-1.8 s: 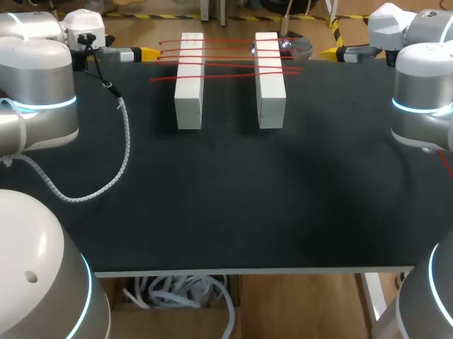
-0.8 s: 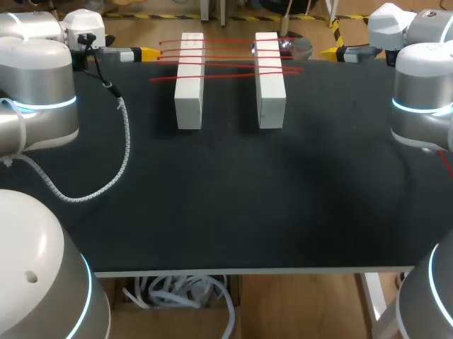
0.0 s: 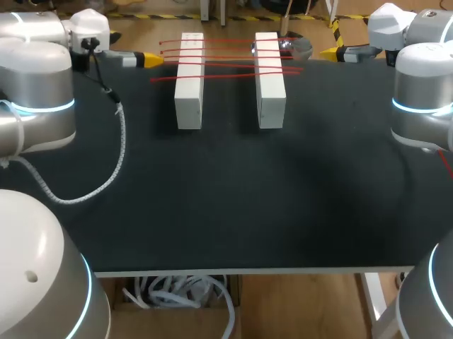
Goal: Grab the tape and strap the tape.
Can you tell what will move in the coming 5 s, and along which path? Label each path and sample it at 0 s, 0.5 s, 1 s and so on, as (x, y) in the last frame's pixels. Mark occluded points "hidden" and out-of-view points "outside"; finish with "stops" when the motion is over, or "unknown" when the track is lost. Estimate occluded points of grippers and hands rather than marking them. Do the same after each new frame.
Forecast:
robot's left gripper: (139, 46) (136, 61) (144, 64) (147, 67) (149, 71) (153, 73) (156, 75) (156, 77) (155, 77) stops

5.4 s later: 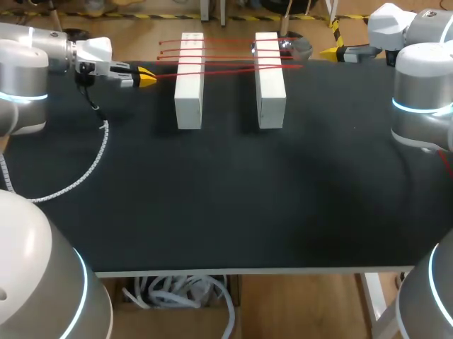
red zip tie: (224, 72) (224, 81) (224, 78) (229, 63) (234, 48) (239, 33) (244, 23) (247, 14) (249, 12) (251, 11) (253, 11)
robot's left gripper: (151, 77) (149, 78) (148, 72) (151, 60) (163, 44) (170, 31) (174, 24) (176, 19) (177, 16) stops

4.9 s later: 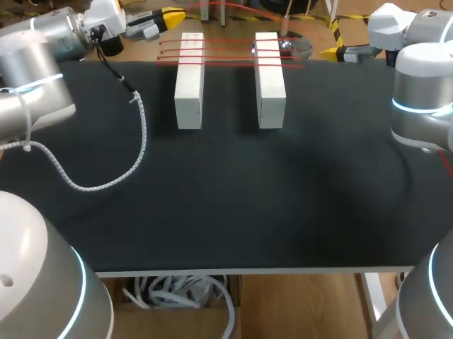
robot's right gripper: (343, 37) (343, 37) (352, 40) (347, 37) (348, 37) (343, 32) (344, 29) (342, 25) (339, 34) (332, 32) (333, 31)

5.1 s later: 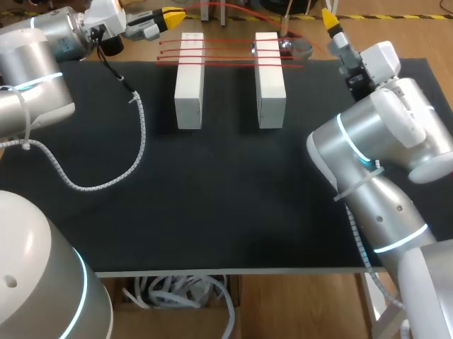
robot's right gripper: (333, 31) (335, 32) (329, 43) (330, 35) (311, 34) (325, 35) (316, 40) (315, 39) (320, 36) (324, 32) (327, 30)

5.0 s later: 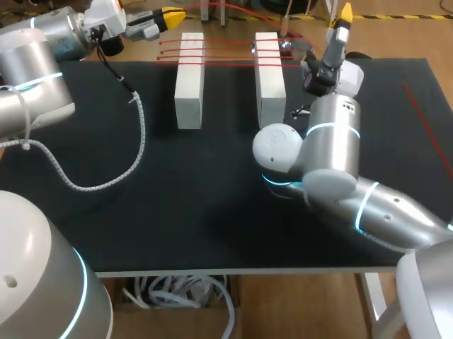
robot's left gripper: (179, 13) (179, 13) (179, 13) (179, 13) (179, 13) (179, 13) (179, 13) (177, 4) outside outside outside

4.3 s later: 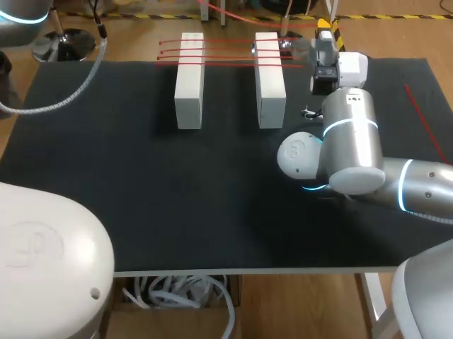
red zip tie: (255, 22) (256, 21) (256, 20) (253, 24) (250, 29) (249, 34) (248, 38) (248, 41) (248, 43) stops

